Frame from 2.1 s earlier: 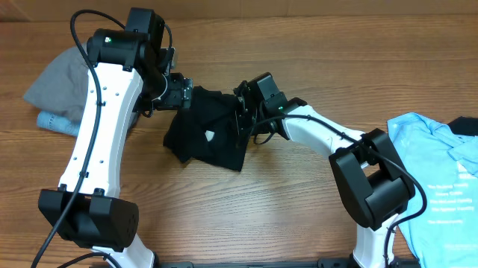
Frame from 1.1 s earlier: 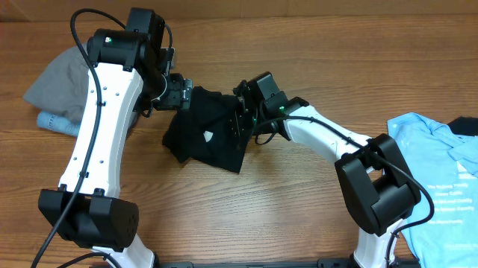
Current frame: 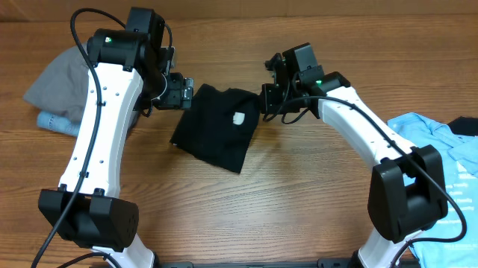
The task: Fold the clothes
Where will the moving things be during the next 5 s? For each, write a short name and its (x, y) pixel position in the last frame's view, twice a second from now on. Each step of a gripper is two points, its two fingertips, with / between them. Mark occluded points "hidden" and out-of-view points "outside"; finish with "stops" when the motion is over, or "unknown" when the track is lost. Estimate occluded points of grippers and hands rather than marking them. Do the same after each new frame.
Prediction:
black garment with white tag: (217, 127) (217, 128) (217, 128) (223, 132) (223, 133) (225, 133) (230, 135) (230, 135) (230, 135) (230, 136) (223, 125)
robot's left gripper: (153, 107)/(190, 106) (153, 107)/(190, 106) (152, 106)/(191, 105) (156, 103)/(189, 102) (183, 118)/(196, 118) (199, 117)/(215, 117) (224, 130)/(234, 130) (197, 110)/(223, 106) (186, 121)/(213, 118) (217, 116)/(230, 115) (224, 128)/(225, 127)
robot's right gripper: (258, 105)/(258, 105) (253, 116)/(265, 115) (243, 157)/(243, 157) (264, 157)/(271, 155) (235, 114)/(236, 113) (241, 132)/(242, 132) (250, 122)/(254, 122) (237, 124)/(240, 123) (236, 147)/(237, 147) (238, 148)/(239, 148) (245, 149)/(246, 149)

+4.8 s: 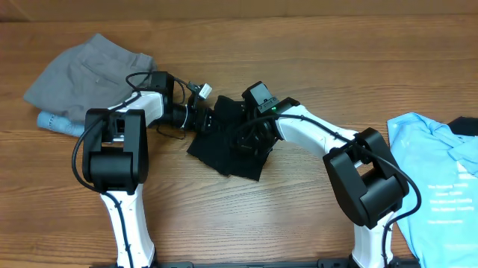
black garment with white tag: (231, 138) (215, 110) (160, 96) (105, 82) (94, 80) stops
robot's left gripper: (223, 125)/(227, 124) (206, 89)/(208, 88) (89, 39)/(91, 36) (40, 107)/(46, 86) (58, 64)/(88, 63) (119, 136)/(171, 155) (117, 134)/(170, 151) stops
robot's right gripper: (239, 149)/(240, 149) (263, 124)/(264, 124) (268, 128)/(269, 128) (271, 132)/(272, 132) (283, 109)/(292, 110) (315, 116)/(357, 112) (317, 132)/(360, 131) (362, 123)/(411, 121) (351, 152)/(392, 151) (342, 155)/(380, 155) (342, 155)/(380, 154)

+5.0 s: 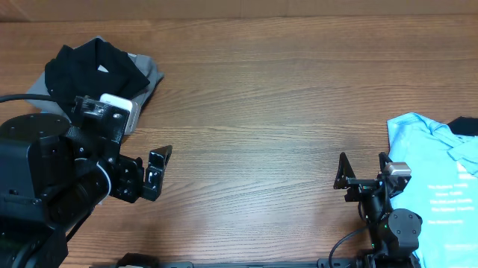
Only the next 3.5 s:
robot's left gripper: (117, 133)/(170, 150) (103, 111)/(161, 127) (134, 157)/(178, 169) (150, 163)/(188, 174) stops

